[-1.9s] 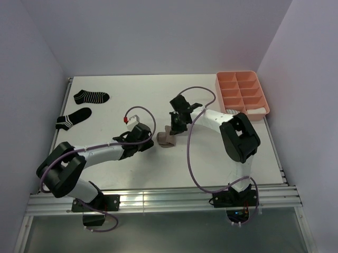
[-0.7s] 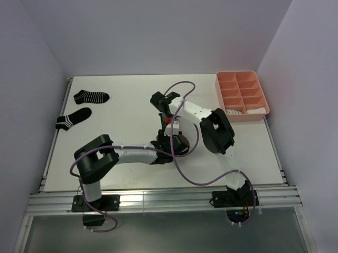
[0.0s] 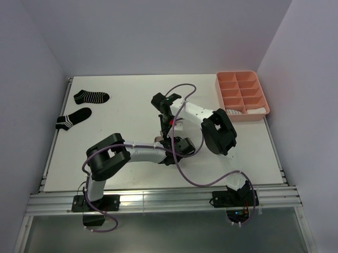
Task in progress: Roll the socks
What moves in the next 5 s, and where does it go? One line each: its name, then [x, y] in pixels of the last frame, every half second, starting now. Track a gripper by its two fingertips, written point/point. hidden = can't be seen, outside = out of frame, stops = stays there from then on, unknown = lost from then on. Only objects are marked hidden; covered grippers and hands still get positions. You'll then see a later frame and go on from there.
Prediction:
taupe sock bundle: [163, 141] [150, 155] [143, 155] [143, 156] [144, 156] [161, 146] [165, 148] [165, 150] [161, 153] [158, 151] [163, 144]
robot's left gripper: [167, 142]/[169, 143] [149, 151]/[152, 151] [142, 156]/[144, 154] [143, 156]/[144, 154] [143, 157]/[145, 155] [162, 145]/[164, 144] [168, 150]/[169, 149] [164, 151]/[165, 150] [161, 153]/[162, 152] [159, 153]/[160, 151] [157, 151]/[164, 147]
robot's right gripper: [168, 139]/[168, 139] [160, 129]/[167, 131] [150, 144]/[158, 146] [141, 149]/[147, 153] [143, 152]/[143, 152] [163, 140]/[164, 140] [166, 136]/[173, 141] [169, 141]/[177, 146] [158, 147]/[164, 152] [159, 149]/[159, 149] [164, 141]/[165, 141]

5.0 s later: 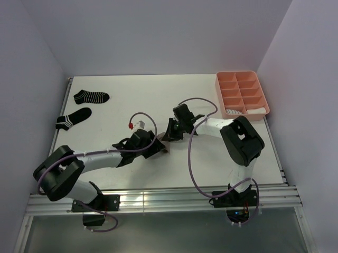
taupe sock bundle: [163, 143] hidden hidden hidden [161, 151] [161, 151] [162, 150] [162, 149] [175, 146] [215, 115] [243, 95]
robot's left gripper: [157, 151]/[164, 147] [162, 141]/[173, 140] [163, 144]/[169, 144] [163, 147]/[167, 147] [158, 151]/[163, 150] [158, 151]/[163, 149] [157, 151]/[162, 149] [157, 151]/[162, 149] [148, 143]/[160, 139] [118, 117]/[132, 109] [99, 125]/[115, 118]
robot's right gripper: [164, 140]/[165, 140] [167, 139]/[168, 139] [166, 140]/[168, 141] [164, 141]/[169, 142] [160, 143]/[170, 147] [155, 144]/[164, 147] [153, 143]/[162, 144] [155, 144]/[158, 144] [168, 141]/[171, 141] [210, 99]/[214, 101] [249, 89]/[252, 92]

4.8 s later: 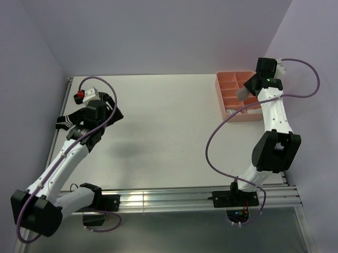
taupe sock bundle: [243, 93] [243, 99] [250, 98] [249, 100] [249, 102] [251, 103] stops
robot's left gripper: [102, 118]/[119, 111] [95, 134]/[112, 126] [92, 134]/[109, 126] [91, 134]/[108, 126] stops
robot's right gripper: [248, 86]/[250, 90] [249, 93]/[252, 96] [258, 90]/[261, 93] [255, 96]/[258, 98] [254, 100]/[257, 103] [255, 101]/[258, 105] [255, 97]/[260, 105] [258, 95]/[260, 99] [258, 98]/[258, 99] [256, 103]/[256, 104] [255, 87]/[260, 95]

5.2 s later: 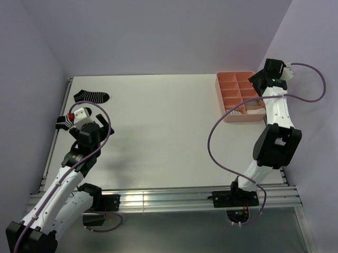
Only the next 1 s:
robot's left gripper: [89, 132]/[107, 123] [87, 128]/[105, 119] [74, 118]/[94, 107]
robot's right gripper: [253, 82]/[261, 93] [261, 71]/[272, 85] [274, 83]/[295, 97]

